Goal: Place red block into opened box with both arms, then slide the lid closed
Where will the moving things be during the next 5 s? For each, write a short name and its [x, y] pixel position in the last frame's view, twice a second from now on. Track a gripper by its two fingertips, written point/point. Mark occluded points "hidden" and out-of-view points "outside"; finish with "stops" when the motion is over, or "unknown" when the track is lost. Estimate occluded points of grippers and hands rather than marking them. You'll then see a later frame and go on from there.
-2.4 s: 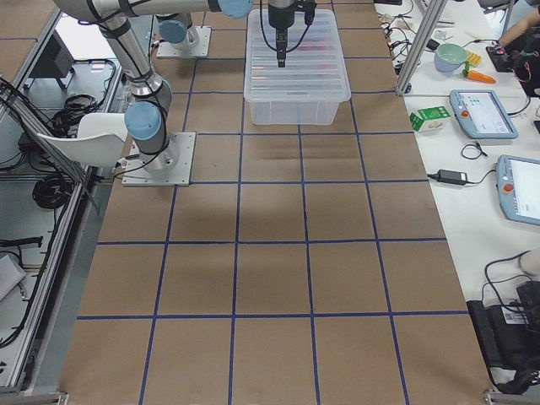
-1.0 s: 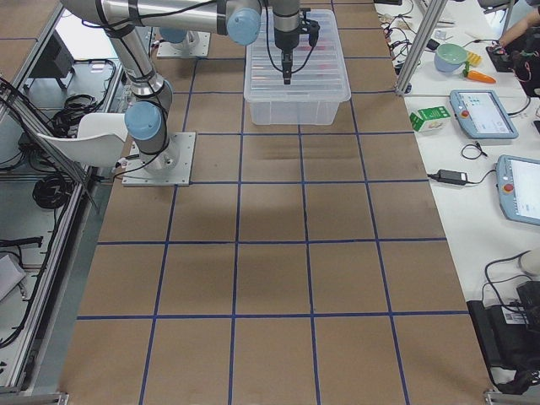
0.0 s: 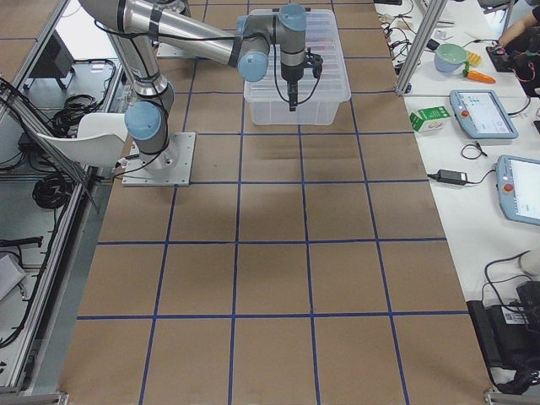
clear ribbed plastic lid: [295, 53] [295, 54] [296, 59] [298, 65] [297, 75] [296, 85] [295, 91] stops
black robot gripper: [293, 111]/[293, 107] [293, 116]/[293, 112] [295, 124]/[295, 119] [297, 133]/[297, 129] [297, 145]/[297, 140] [297, 157]/[297, 152] [295, 164]/[295, 159] [291, 154]/[291, 149] [286, 133]/[286, 128] [284, 112]/[284, 107] [288, 89]/[288, 85]

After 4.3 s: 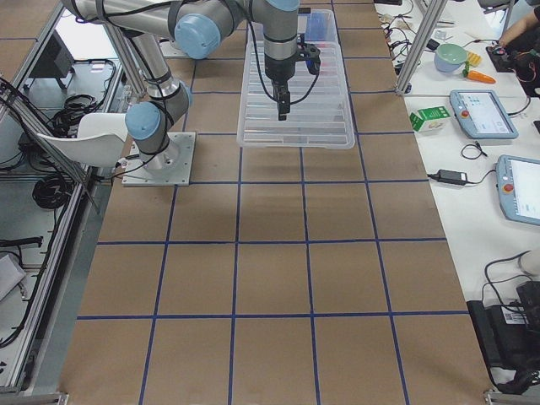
black robot gripper: [283, 121]/[283, 116] [286, 98]/[286, 94] [289, 81]/[289, 78] [291, 76]/[291, 73] stops

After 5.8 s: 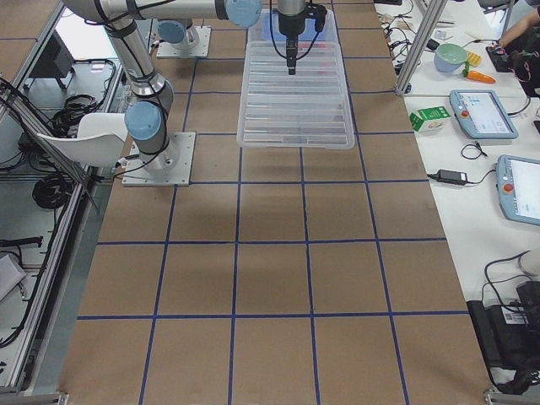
clear ribbed plastic lid: [294, 93] [294, 93] [294, 93] [294, 93] [294, 93] [295, 92] [295, 91] [296, 85] [297, 79] [298, 73] [297, 66]
black robot gripper: [292, 75]/[292, 71] [292, 75]/[292, 71] [292, 102]/[292, 98] [291, 133]/[292, 128] [290, 167]/[290, 162] [289, 180]/[290, 175] [290, 173]/[291, 168] [292, 165]/[293, 160] [295, 156]/[295, 152] [297, 147]/[297, 143] [297, 137]/[297, 133]

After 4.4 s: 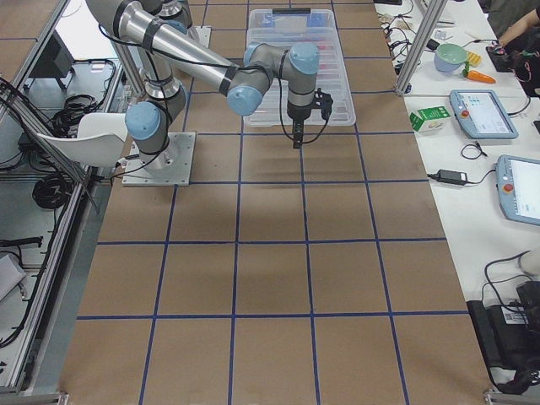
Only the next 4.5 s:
clear ribbed plastic lid: [298, 73] [297, 66] [296, 60] [296, 57] stops
black robot gripper: [297, 149]/[297, 144] [297, 138]/[297, 134] [298, 128]/[298, 124] [298, 124]/[298, 119] [299, 119]/[299, 115] [302, 112]/[302, 108] [306, 102]/[306, 98] [300, 87]/[300, 83] [293, 72]/[293, 68] [289, 62]/[289, 59]

